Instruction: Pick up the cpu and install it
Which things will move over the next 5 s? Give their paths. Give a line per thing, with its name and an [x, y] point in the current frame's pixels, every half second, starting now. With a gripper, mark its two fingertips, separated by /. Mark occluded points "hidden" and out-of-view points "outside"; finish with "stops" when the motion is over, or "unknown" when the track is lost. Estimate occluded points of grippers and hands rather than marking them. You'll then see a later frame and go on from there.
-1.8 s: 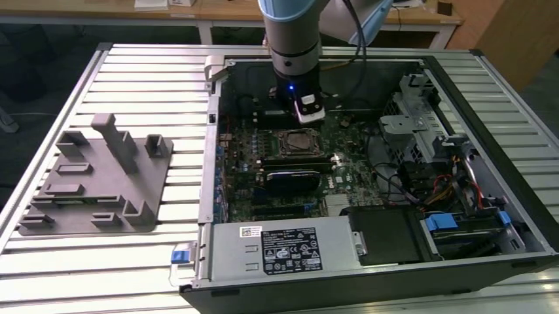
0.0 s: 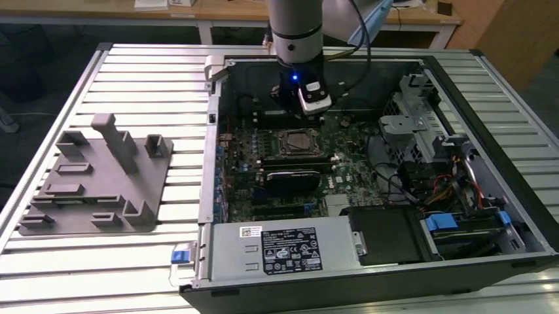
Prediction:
gripper: [306, 126]/[306, 126] [306, 126]/[306, 126] [305, 127]/[305, 127] [302, 128]/[302, 128] [302, 130]/[302, 130] [303, 133]/[303, 133] stops

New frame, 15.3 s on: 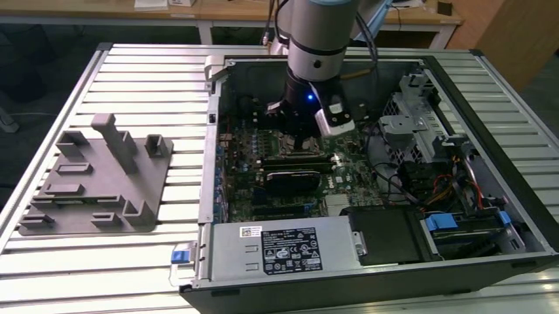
gripper: [297, 147]/[297, 147] [297, 148]/[296, 148] [296, 149]/[295, 149] [293, 150]/[293, 150] [293, 150]/[293, 150] [292, 151]/[292, 151] [292, 153]/[292, 153] [290, 153]/[290, 153] [288, 153]/[287, 153] stops

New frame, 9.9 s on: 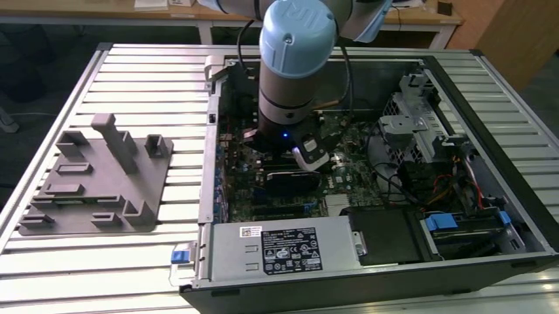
gripper: [275, 157]/[275, 157] [274, 157]/[274, 157] [274, 157]/[274, 157] [275, 156]/[274, 156] [275, 156]/[275, 156] [275, 154]/[275, 154] [275, 149]/[275, 149] [276, 146]/[275, 146] [276, 145]/[276, 145] [278, 146]/[278, 146] [284, 144]/[283, 144]

